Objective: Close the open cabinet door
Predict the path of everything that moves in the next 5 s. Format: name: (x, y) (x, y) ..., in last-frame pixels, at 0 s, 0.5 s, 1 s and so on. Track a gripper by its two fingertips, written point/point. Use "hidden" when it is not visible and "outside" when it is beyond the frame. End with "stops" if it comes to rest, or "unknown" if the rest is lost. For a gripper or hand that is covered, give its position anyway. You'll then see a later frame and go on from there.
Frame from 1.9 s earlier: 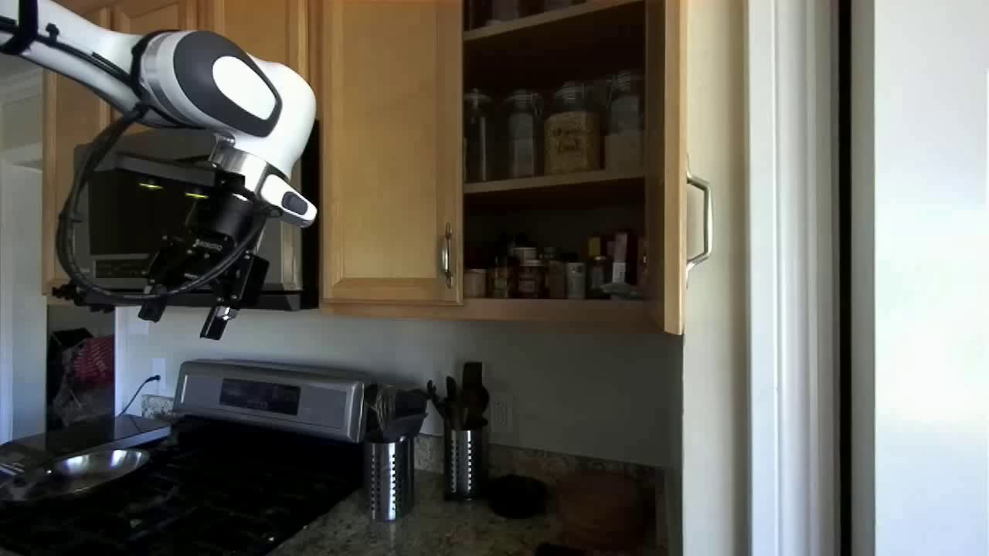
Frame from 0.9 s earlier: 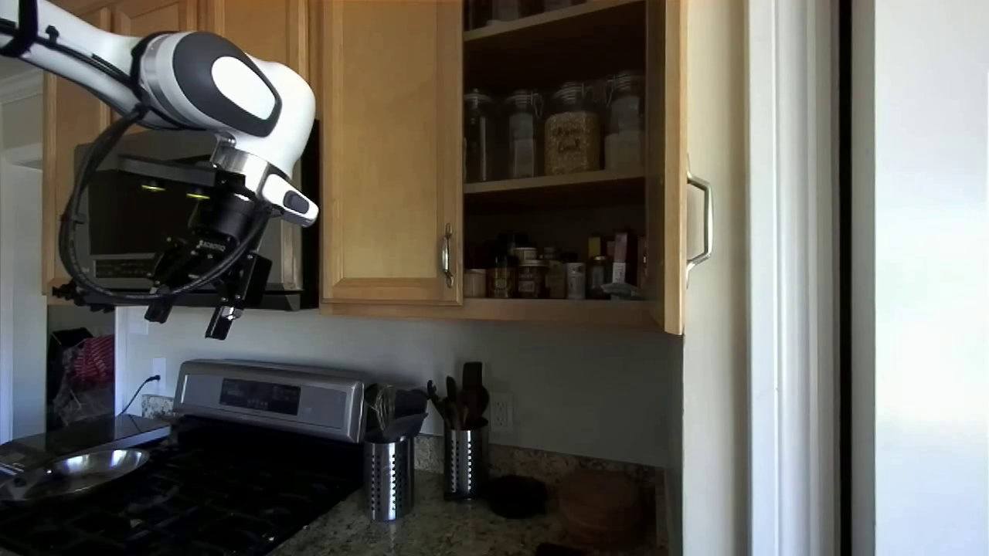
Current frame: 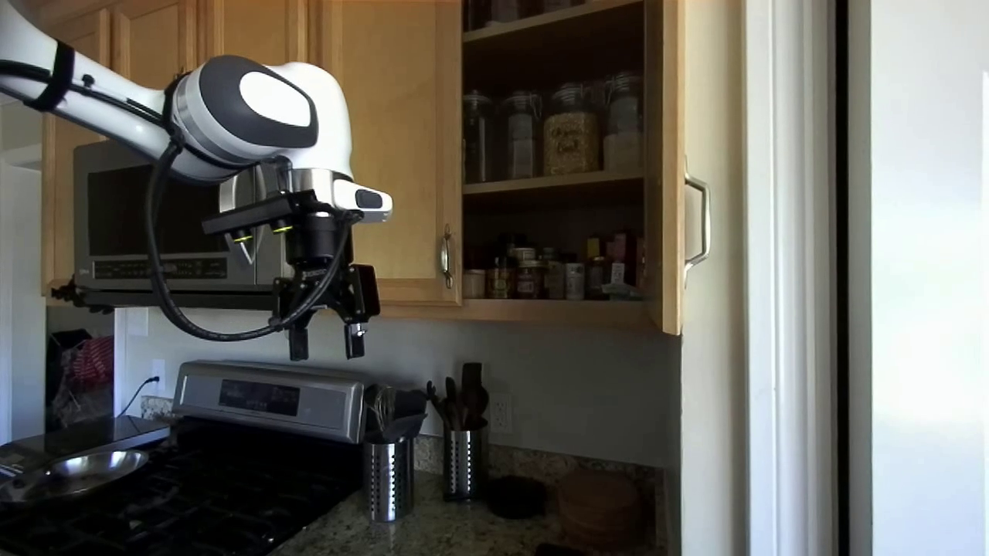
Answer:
gripper: (354, 356)/(302, 358) (352, 356)/(300, 359) (416, 351)/(363, 351) (490, 351)/(432, 346) (556, 315)/(495, 320) (596, 272)/(536, 292) (622, 280)/(558, 291) (647, 260)/(576, 274) (662, 251)/(587, 268) (680, 270)/(600, 282) (693, 281)/(614, 293)

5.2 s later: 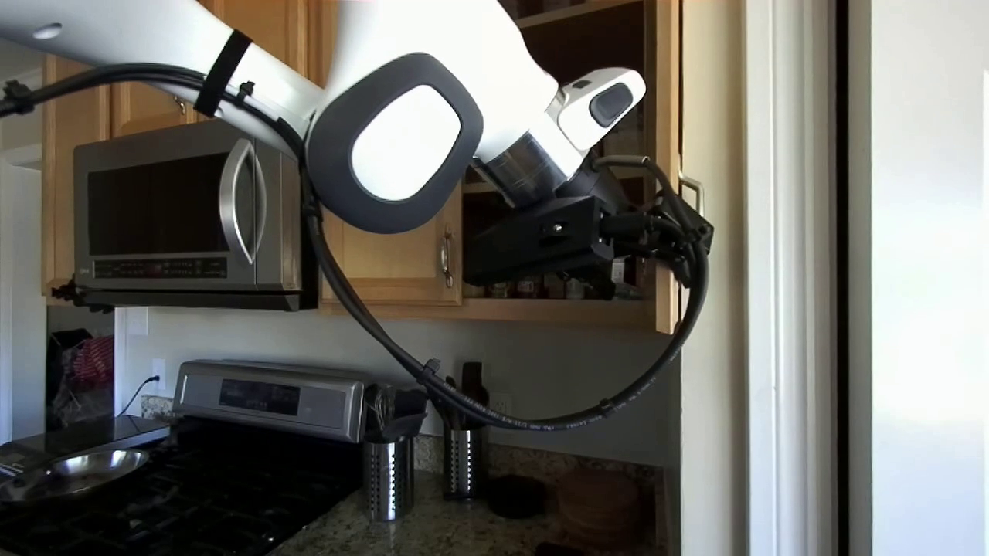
wooden cabinet door with metal handle: (661, 162) (625, 162) (577, 158) (554, 156) stops
gripper: (693, 286)/(615, 297) (635, 296)/(567, 309) (523, 293)/(471, 303) (459, 294)/(412, 297) (441, 307)/(393, 307) (475, 339)/(437, 336) (493, 321)/(480, 319) (476, 280)/(474, 280) (480, 263)/(478, 262) stops

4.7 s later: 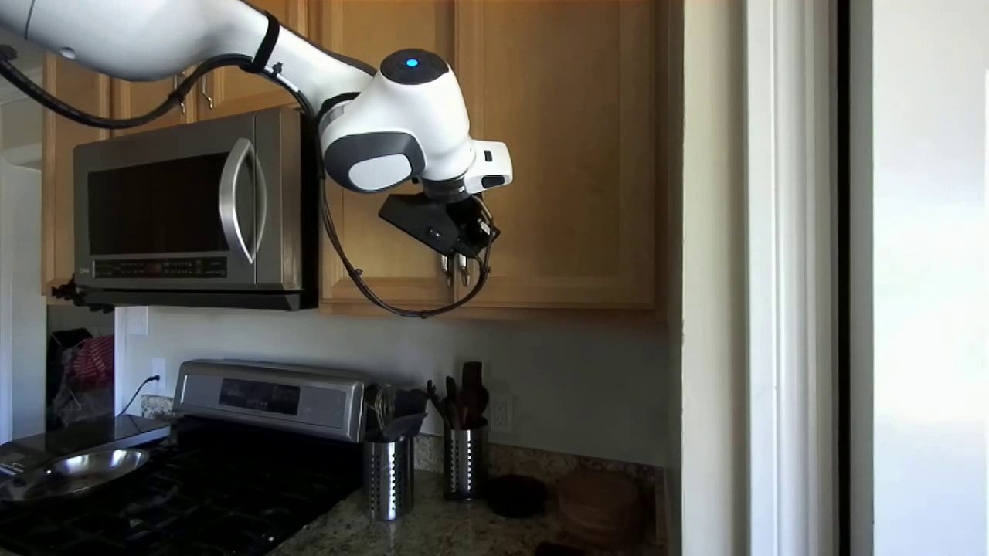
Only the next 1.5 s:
gripper: (477, 256)/(474, 254) (480, 258)/(478, 256) (490, 270)/(482, 267) (524, 319)/(492, 314)

